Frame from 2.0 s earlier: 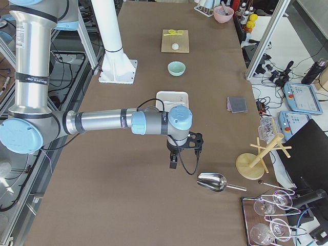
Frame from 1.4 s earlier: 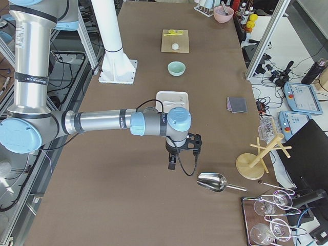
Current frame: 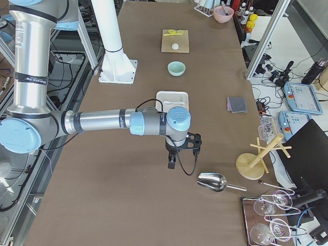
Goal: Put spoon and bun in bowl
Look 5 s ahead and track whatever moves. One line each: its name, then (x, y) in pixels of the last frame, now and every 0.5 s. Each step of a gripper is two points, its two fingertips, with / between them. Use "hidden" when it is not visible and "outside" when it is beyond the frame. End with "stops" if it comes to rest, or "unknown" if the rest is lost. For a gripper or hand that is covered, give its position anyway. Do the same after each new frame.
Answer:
white spoon: (173, 103) (173, 103) (173, 103) (173, 103) (173, 103) (173, 103) (173, 103) (173, 103) (175, 100) (178, 95) (180, 86)
robot's left gripper: outside outside/(189, 4) (194, 15)/(189, 18) (192, 23)/(189, 25) (191, 26)/(188, 29) (189, 31)/(185, 34) (189, 31)/(185, 34) (189, 31)/(185, 34) (189, 32)/(185, 35) (186, 36)/(182, 39) (181, 42)/(176, 45)
robot's right gripper: (174, 148)/(171, 165) (185, 130)/(186, 147) (185, 120)/(190, 135) (188, 104)/(191, 117) (184, 91)/(185, 103) (178, 93)/(179, 104) (177, 98)/(177, 107) (177, 100)/(178, 106) (178, 102)/(178, 104) (182, 95)/(182, 97) (187, 85)/(187, 87)

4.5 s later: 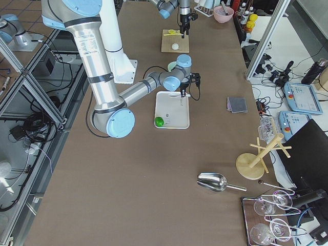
white spoon: (178, 95) (180, 86) (182, 77) (183, 70) (184, 66) (184, 63) (182, 63) (182, 65) (181, 67) (180, 68) hidden
robot's left gripper: (187, 36)/(183, 39) (181, 42)/(176, 45) (178, 44)/(174, 47) (176, 45)/(175, 46) (177, 39)/(177, 39) (179, 37)/(179, 37) (180, 37)/(179, 37) (182, 37)/(181, 38) (183, 39)/(183, 39) (181, 50)/(181, 50) (179, 61)/(179, 61)
robot's right gripper: (182, 95)/(182, 97) (186, 85)/(187, 87) (188, 76)/(188, 78) (188, 70)/(188, 72) (186, 64)/(186, 65) (190, 61)/(190, 63) (188, 62)/(188, 64) (185, 64)/(185, 65) (189, 58)/(189, 66) (196, 64)/(196, 75) (197, 75)/(198, 86)

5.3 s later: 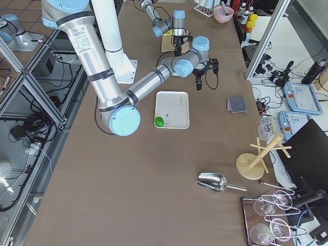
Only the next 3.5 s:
robot's left gripper: (177, 63)/(177, 63) (180, 55)/(178, 58) (197, 25)/(193, 30) outside/(198, 5) outside outside outside outside
robot's right gripper: (197, 78)/(198, 89) (197, 80)/(198, 92) (197, 104)/(201, 117) (199, 135)/(201, 151) (187, 153)/(186, 171) (182, 148)/(180, 166) (180, 147)/(177, 165) (180, 148)/(177, 165)

